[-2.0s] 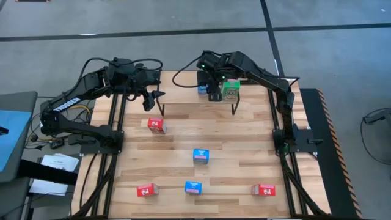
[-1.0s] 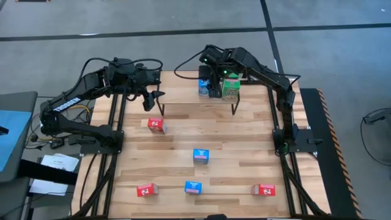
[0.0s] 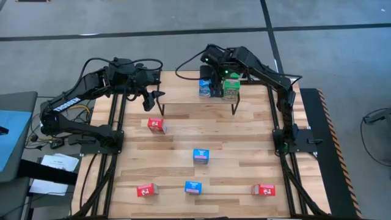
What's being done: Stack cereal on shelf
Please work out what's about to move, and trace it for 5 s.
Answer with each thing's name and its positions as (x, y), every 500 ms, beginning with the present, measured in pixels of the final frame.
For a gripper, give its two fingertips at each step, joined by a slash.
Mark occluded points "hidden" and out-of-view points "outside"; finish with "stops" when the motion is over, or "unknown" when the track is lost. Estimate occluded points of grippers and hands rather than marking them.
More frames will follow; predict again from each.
robot's right gripper: (209, 87)/(209, 76) (210, 94)/(210, 82) (209, 105)/(211, 93) (206, 103)/(210, 94) (203, 99)/(209, 96) (203, 99)/(208, 98) (203, 99)/(209, 98) (208, 99)/(213, 98) (213, 100)/(218, 99) (213, 103)/(218, 102) (203, 99)/(208, 98)

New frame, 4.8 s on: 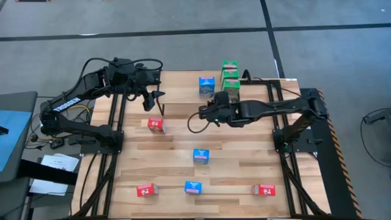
robot's right gripper: (208, 100)/(212, 99) (200, 99)/(205, 98) (203, 97)/(207, 97) (204, 97)/(209, 96) (203, 95)/(208, 94) (203, 95)/(207, 95) (203, 102)/(207, 100) (202, 95)/(204, 90) (204, 95)/(205, 90) (205, 99)/(205, 94) (204, 100)/(205, 95)

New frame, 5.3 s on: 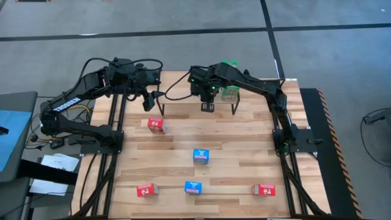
robot's right gripper: (204, 100)/(205, 96) (205, 96)/(205, 91) (203, 93)/(203, 89) (202, 91)/(203, 87) (204, 94)/(205, 89) (203, 90)/(204, 86) (202, 90)/(203, 86) (202, 91)/(203, 87) (201, 88)/(202, 84) (202, 86)/(203, 81) (203, 89)/(204, 84)

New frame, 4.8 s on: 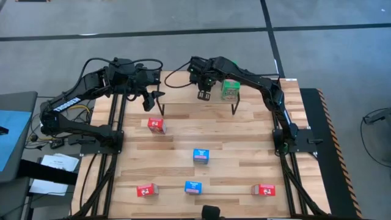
robot's right gripper: (203, 86)/(204, 82) (205, 89)/(206, 84) (205, 85)/(206, 80) (206, 82)/(208, 78) (205, 81)/(206, 77) (205, 85)/(206, 81) (206, 95)/(207, 88) (206, 120)/(207, 111) (205, 141)/(206, 132) (204, 154)/(204, 143) (201, 156)/(202, 142)

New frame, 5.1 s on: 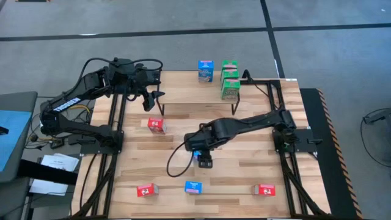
blue cereal box: (201, 156) (201, 156) (201, 156) (201, 156) (201, 156) (201, 155) (202, 146) (200, 120) (204, 102) (207, 87) (206, 82)
robot's right gripper: (200, 157)/(201, 142) (201, 160)/(201, 145) (201, 160)/(202, 146) (202, 159)/(203, 147) (203, 159)/(204, 148) (203, 157)/(204, 149) (205, 148)/(205, 139) (204, 122)/(205, 114) (208, 106)/(209, 97) (211, 88)/(211, 79) (213, 83)/(213, 74)

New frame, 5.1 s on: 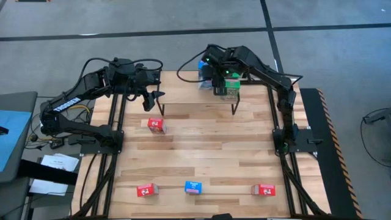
robot's right gripper: (213, 83)/(213, 75) (212, 85)/(212, 76) (211, 86)/(210, 76) (210, 85)/(209, 74) (211, 82)/(210, 71) (213, 82)/(213, 70) (211, 102)/(212, 91) (210, 132)/(210, 120) (204, 156)/(206, 144) (204, 166)/(206, 153) (208, 168)/(208, 155)

